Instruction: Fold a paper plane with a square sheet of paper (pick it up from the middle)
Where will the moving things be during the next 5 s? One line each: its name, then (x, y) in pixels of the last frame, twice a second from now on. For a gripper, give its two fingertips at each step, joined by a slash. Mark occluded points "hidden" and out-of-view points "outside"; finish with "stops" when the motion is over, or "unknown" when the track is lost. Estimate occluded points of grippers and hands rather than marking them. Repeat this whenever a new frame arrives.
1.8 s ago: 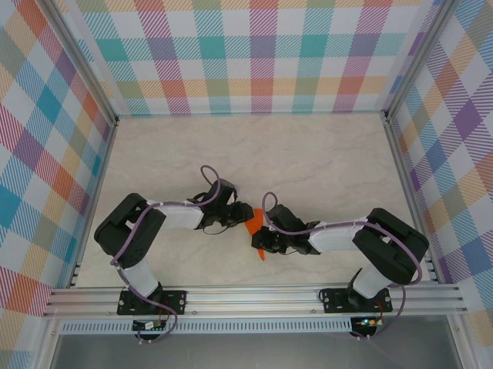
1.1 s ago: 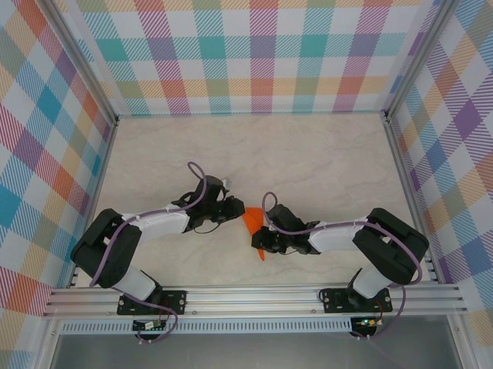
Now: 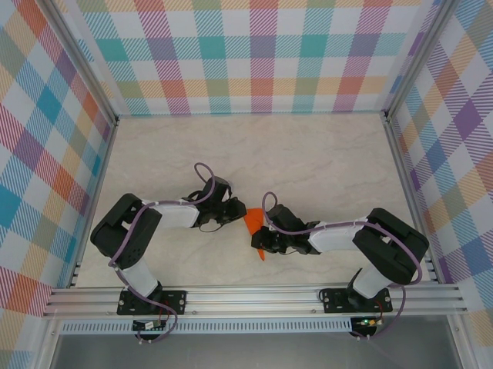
robot's left gripper: (243, 213)/(245, 212) (240, 215)/(245, 213) (241, 213)/(246, 210) (234, 211)/(238, 209) (243, 216)/(245, 215) (244, 211)/(245, 211) (240, 203)/(242, 202) (233, 182)/(239, 180) (236, 217)/(251, 214) (242, 229)/(256, 226) (247, 228)/(253, 227)
robot's right gripper: (252, 244)/(256, 245) (252, 244)/(256, 245) (252, 244)/(256, 245) (252, 244)/(256, 245) (252, 244)/(256, 245) (253, 245)/(257, 246) (253, 245)/(258, 246) (254, 241)/(262, 242) (285, 226)/(296, 231) (284, 229)/(295, 234) (278, 233)/(289, 239)

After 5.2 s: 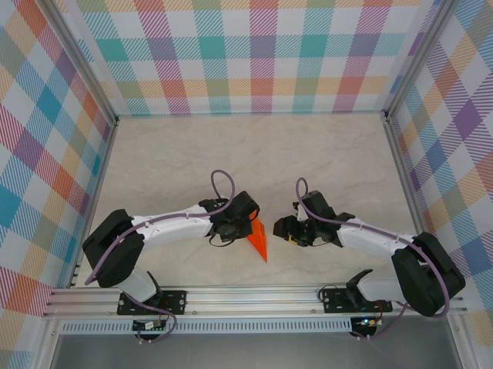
orange paper plane: (256, 230) (253, 231) (253, 232) (253, 232) (256, 224) (259, 219) (262, 217) (263, 215) (264, 210) (265, 202) (265, 201)
robot's left gripper: (242, 231)/(243, 230) (241, 230)/(241, 230) (240, 231)/(240, 231) (239, 231)/(239, 231) (235, 229)/(239, 227) (214, 227)/(222, 224) (209, 229)/(217, 225) (208, 229)/(216, 225) (207, 229)/(216, 225) (205, 229)/(214, 226) (196, 228)/(207, 224)
robot's right gripper: (273, 233)/(284, 238) (260, 234)/(272, 238) (251, 236)/(263, 239) (251, 240)/(258, 241) (255, 237)/(256, 236) (265, 219)/(269, 219) (262, 221)/(270, 220) (260, 223)/(270, 222) (264, 215)/(270, 214) (262, 210)/(269, 210) (258, 198)/(276, 198)

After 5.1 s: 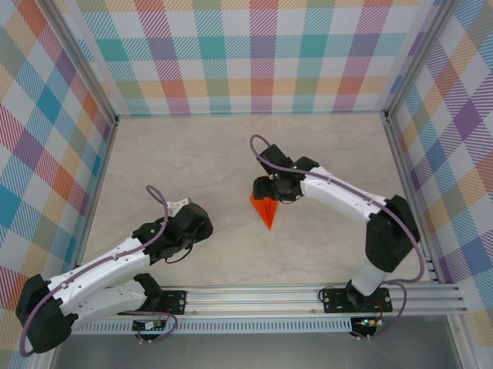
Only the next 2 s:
robot's left gripper: (195, 228)/(206, 224) (164, 215)/(191, 207) (139, 197)/(166, 186) (150, 188)/(177, 183) (151, 187)/(177, 182)
robot's right gripper: (259, 194)/(279, 194) (329, 179)/(360, 184) (324, 186)/(351, 185) (325, 179)/(351, 179) (326, 179)/(352, 179)

